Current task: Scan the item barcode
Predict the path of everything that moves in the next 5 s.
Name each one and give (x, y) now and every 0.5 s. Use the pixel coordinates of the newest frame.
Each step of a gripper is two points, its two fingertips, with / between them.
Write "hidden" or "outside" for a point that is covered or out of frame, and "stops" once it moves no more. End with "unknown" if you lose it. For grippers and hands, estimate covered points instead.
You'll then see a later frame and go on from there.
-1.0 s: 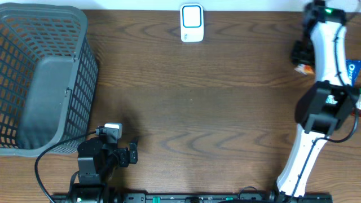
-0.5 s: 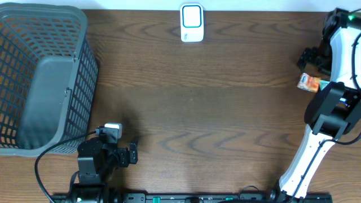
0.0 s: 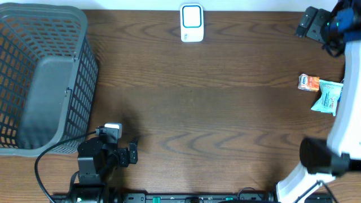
robot's left gripper: (110, 136)/(137, 140) (110, 136)/(137, 140) (110, 136)/(137, 140) (110, 136)/(137, 140) (110, 136)/(137, 140) (110, 136)/(137, 140) (110, 136)/(137, 140) (110, 136)/(137, 140) (110, 136)/(137, 140) (105, 119)/(134, 124) (106, 113)/(136, 119)
robot's right gripper: (303, 28)/(337, 42) (332, 31)/outside (359, 16)/outside (355, 55)/outside (315, 91)/(346, 103) (299, 102)/(325, 111) (285, 107)/(309, 116) (278, 110)/(304, 119) stops

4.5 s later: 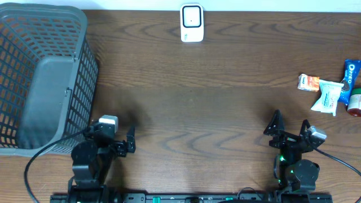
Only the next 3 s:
robot's left gripper: (105, 119)/(134, 124) (106, 113)/(136, 119) (103, 113)/(133, 119) (99, 114)/(129, 117) stops

